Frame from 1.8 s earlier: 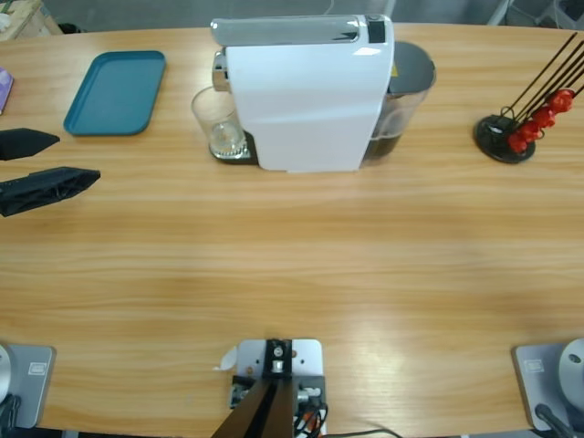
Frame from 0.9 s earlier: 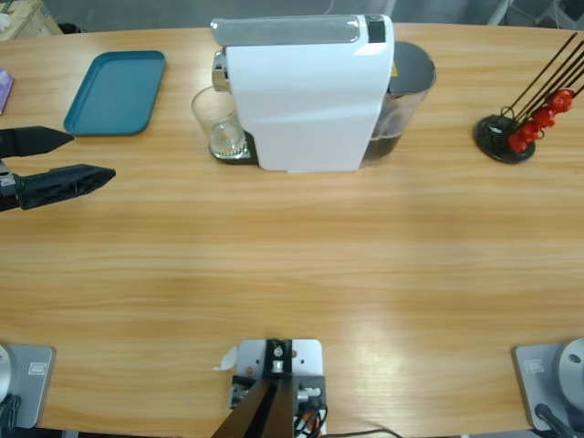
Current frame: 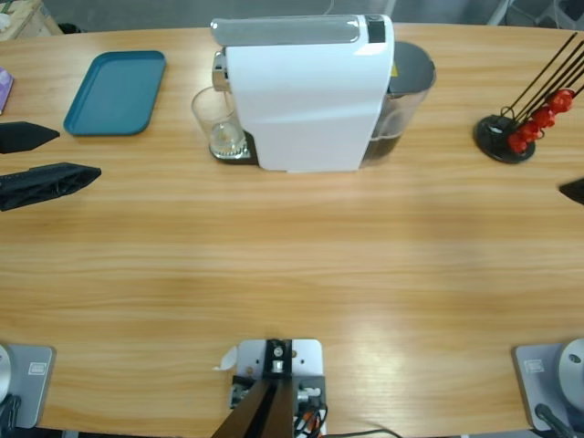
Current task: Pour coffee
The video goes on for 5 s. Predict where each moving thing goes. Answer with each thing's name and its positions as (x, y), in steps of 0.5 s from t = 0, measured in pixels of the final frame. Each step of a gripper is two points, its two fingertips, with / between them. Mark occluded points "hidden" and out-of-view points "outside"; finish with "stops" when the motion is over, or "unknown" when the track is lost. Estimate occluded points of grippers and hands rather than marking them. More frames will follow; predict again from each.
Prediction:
robot's left gripper: (27, 132)/(64, 173) (27, 132)/(64, 173) (25, 134)/(62, 176) (24, 117)/(62, 160) (25, 123)/(62, 166) (25, 123)/(62, 166) (25, 124)/(63, 168) (26, 129)/(63, 173) (25, 128)/(62, 172) (22, 121)/(59, 165) (22, 121)/(59, 165)
robot's right gripper: outside (576, 168)/outside (540, 199)/outside stops

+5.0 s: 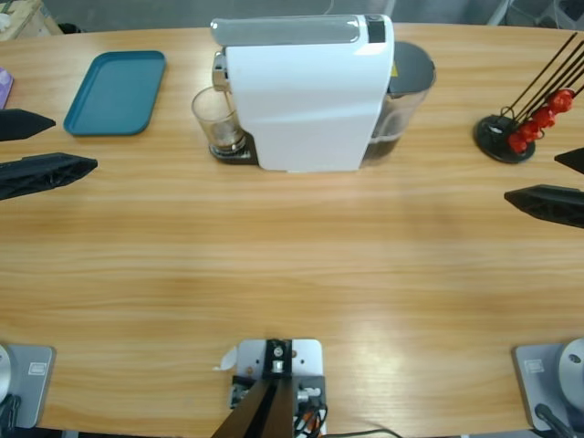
robot's left gripper: (22, 121)/(59, 165) (24, 122)/(61, 166) (25, 122)/(62, 166) (27, 121)/(64, 164) (27, 120)/(64, 163) (38, 125)/(76, 167) (51, 102)/(91, 140) (115, 86)/(158, 128) (154, 69)/(194, 106) (184, 85)/(217, 123) (197, 80)/(227, 113)
robot's right gripper: (538, 199)/outside (538, 198)/outside (538, 198)/outside (538, 197)/outside (538, 197)/outside (538, 197)/outside (538, 197)/outside (537, 197)/outside (525, 200)/(574, 168) (524, 200)/(572, 169) (520, 201)/(568, 170)

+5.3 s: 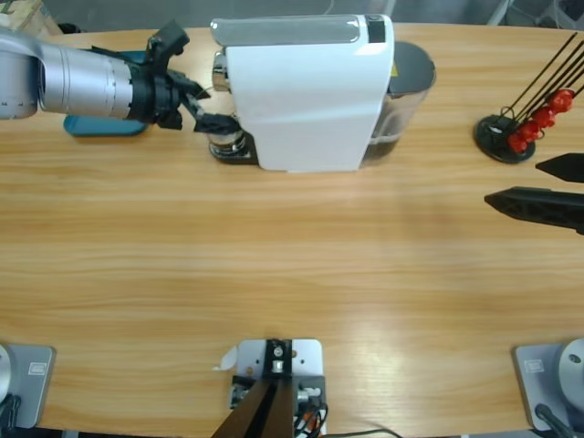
clear glass cup: (220, 121) (220, 121) (220, 122) (211, 119) (171, 99) (127, 78) (117, 77) (108, 76) stops
robot's left gripper: (197, 92)/(225, 124) (196, 97)/(217, 120) (200, 98)/(216, 118) (197, 102)/(205, 113) (169, 90)/(169, 90) (77, 48)/(77, 48) (85, 50)/(85, 50) (89, 63)/(89, 63) (68, 69)/(111, 68) (53, 52)/(101, 54) (24, 77)/(64, 91)

